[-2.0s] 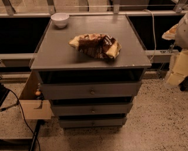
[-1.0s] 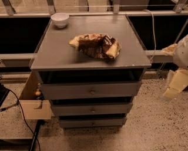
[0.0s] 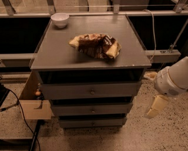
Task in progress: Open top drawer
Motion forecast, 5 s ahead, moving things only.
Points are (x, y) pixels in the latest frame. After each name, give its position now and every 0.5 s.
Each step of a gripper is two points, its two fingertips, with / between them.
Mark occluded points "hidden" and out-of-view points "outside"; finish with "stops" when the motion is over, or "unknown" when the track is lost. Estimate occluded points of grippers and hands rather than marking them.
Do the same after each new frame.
robot gripper: (144, 76)/(147, 117) (142, 79)/(145, 120) (138, 84)/(142, 124) (131, 84)/(135, 124) (125, 83)/(130, 122) (122, 82)/(127, 119) (120, 80)/(125, 115) (119, 77)/(125, 110) (120, 77)/(125, 111) (120, 76)/(125, 108) (121, 76)/(125, 108)

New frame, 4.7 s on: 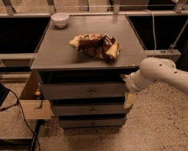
robot gripper: (120, 75)/(125, 108) (121, 77)/(125, 108) (121, 77)/(125, 108) (121, 78)/(125, 109) (121, 78)/(126, 109) (121, 79)/(128, 110) (121, 79)/(130, 111) (121, 80)/(130, 112) stops

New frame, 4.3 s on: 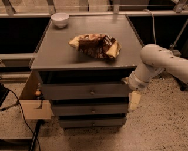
robot gripper: (121, 80)/(131, 111) (121, 80)/(131, 111) (122, 81)/(132, 111) (122, 81)/(132, 112) (122, 81)/(133, 112) (122, 82)/(133, 112) (122, 82)/(134, 112) (122, 83)/(134, 113) (123, 85)/(135, 114) (123, 86)/(136, 115) (123, 86)/(136, 115)

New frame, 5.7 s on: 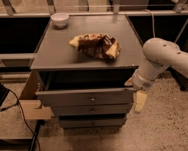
robot gripper: (125, 85)/(137, 114) (118, 74)/(127, 106) (113, 72)/(122, 103) (112, 75)/(120, 106) (113, 80)/(120, 110) (114, 83)/(121, 113) (115, 84)/(123, 114) (117, 85)/(126, 116) (118, 86)/(128, 117) (119, 87)/(129, 118) (119, 90)/(131, 120)

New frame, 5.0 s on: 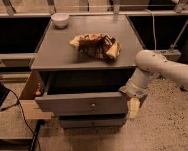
grey top drawer: (91, 92) (91, 93) (91, 95) stops
robot gripper: (119, 90)/(131, 120) (121, 94)/(134, 124) (124, 98)/(138, 129) (126, 99)/(141, 132) (128, 99)/(143, 136) (123, 90)/(133, 125) (119, 81)/(125, 116) (121, 83)/(125, 119) (120, 86)/(124, 121) (119, 89)/(124, 124) (119, 92)/(124, 127)

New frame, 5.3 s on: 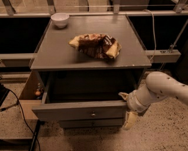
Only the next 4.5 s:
grey top drawer: (91, 96) (91, 97) (91, 98) (91, 99) (91, 101) stops
robot gripper: (119, 94)/(125, 129) (119, 96)/(125, 131) (119, 98)/(126, 133) (119, 101)/(127, 137) (121, 104)/(130, 142) (120, 105)/(130, 140) (116, 99)/(125, 131) (112, 93)/(121, 125) (111, 92)/(120, 123) (110, 92)/(120, 124)

